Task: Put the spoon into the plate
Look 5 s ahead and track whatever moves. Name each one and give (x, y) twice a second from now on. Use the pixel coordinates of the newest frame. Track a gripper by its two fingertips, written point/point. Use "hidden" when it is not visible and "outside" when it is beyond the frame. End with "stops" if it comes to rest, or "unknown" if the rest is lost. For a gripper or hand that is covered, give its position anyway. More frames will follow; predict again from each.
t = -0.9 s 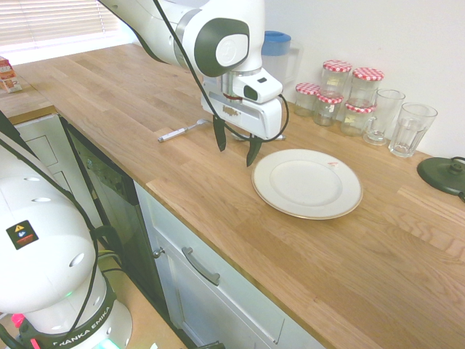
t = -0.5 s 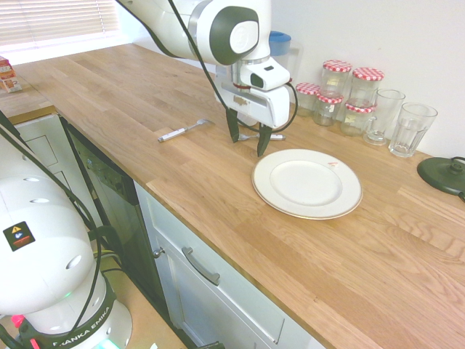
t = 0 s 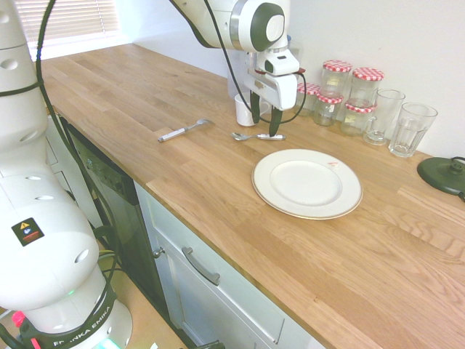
metal spoon with white handle: (258, 137) (258, 137) (258, 137) (258, 137) (258, 137) (258, 137) (263, 134) (277, 125) (292, 117) (306, 120) (312, 140)
robot gripper with black fingers: (256, 124)/(272, 137) (262, 128)/(275, 141) (264, 135)/(275, 149) (262, 134)/(272, 148) (263, 135)/(270, 145) (264, 137)/(267, 142) (267, 134)/(269, 136) (280, 122)/(282, 125) (293, 112)/(296, 114) (306, 114)/(310, 117) (313, 134)/(316, 137)

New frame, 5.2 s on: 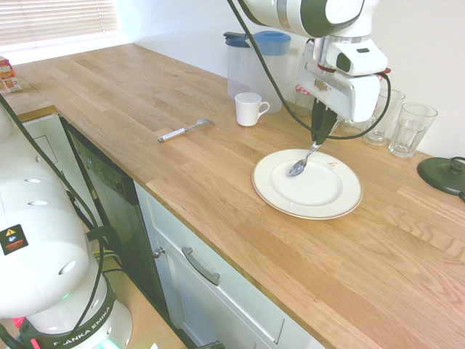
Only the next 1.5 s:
metal spoon with white handle: (314, 148) (307, 163) (306, 175) (308, 175)
robot gripper with black fingers: (315, 142)/(319, 145) (310, 158)/(314, 161) (312, 173)/(315, 176) (313, 161)/(321, 167)

